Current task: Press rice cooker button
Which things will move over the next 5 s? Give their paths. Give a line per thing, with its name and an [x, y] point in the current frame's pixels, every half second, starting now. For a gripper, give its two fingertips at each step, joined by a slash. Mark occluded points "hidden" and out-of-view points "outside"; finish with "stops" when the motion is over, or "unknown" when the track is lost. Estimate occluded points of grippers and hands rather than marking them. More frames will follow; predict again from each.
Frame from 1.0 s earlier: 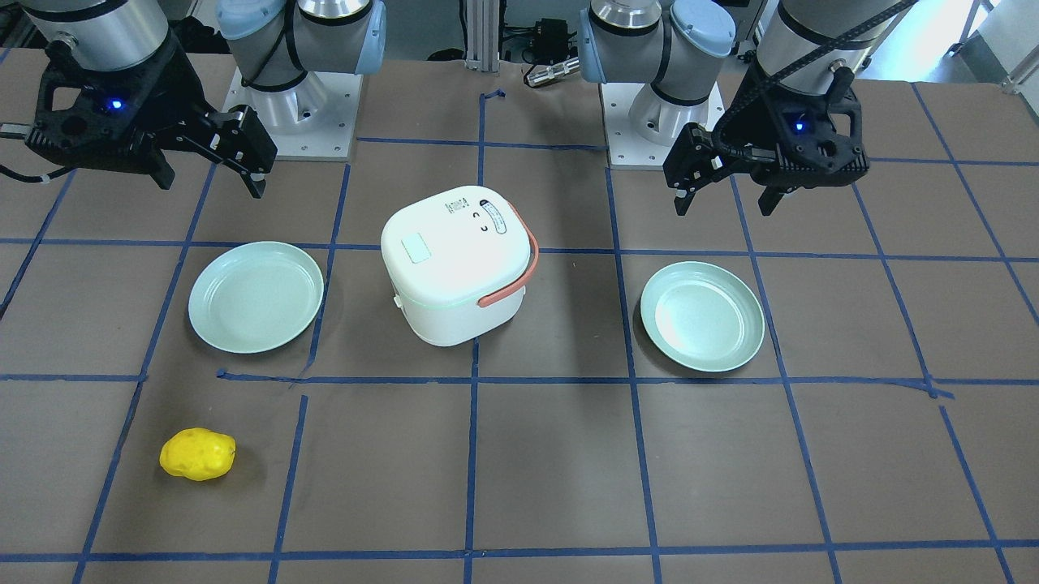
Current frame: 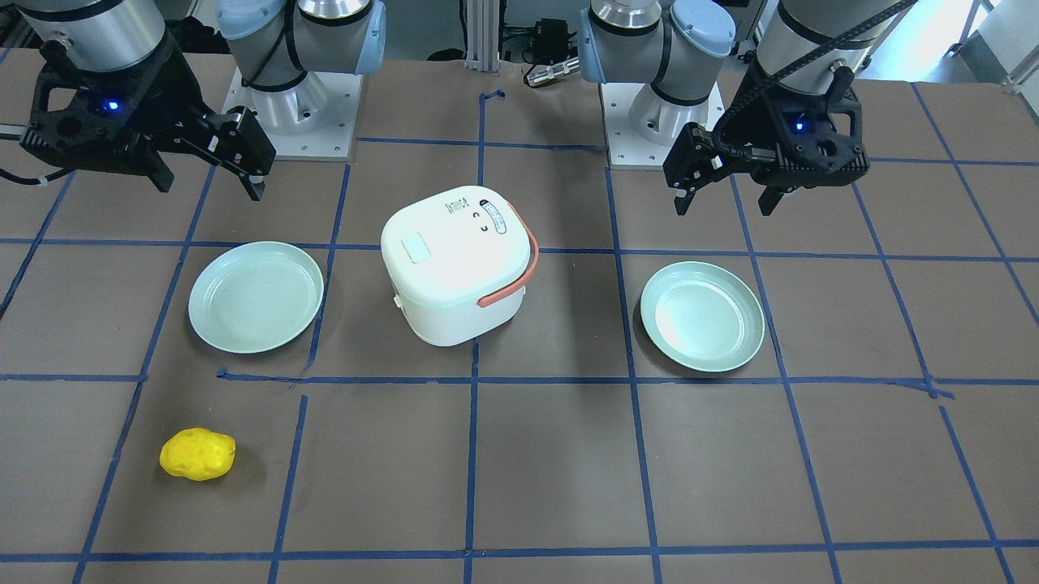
robot's right gripper: [256, 195]/[172, 185] [256, 198]/[172, 188] [255, 199]/[172, 188] [258, 204]/[176, 193] [249, 209]/[209, 205] [293, 213]/[293, 213] [364, 223]/[364, 223] [396, 243]/[396, 243] [407, 245]/[407, 245] [416, 243]/[416, 243] [415, 247]/[415, 247]

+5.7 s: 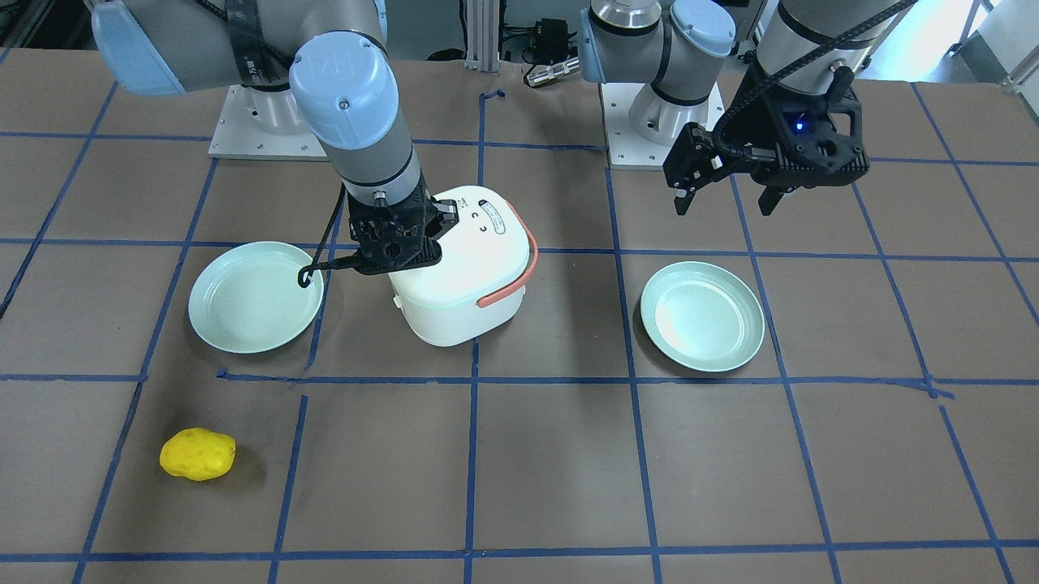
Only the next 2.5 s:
robot's right gripper: [415, 251]/[415, 251] [415, 252]/[415, 252] [410, 251]/[405, 252] [366, 255]/[297, 254] [276, 251]/[192, 239] [258, 226]/[174, 211]

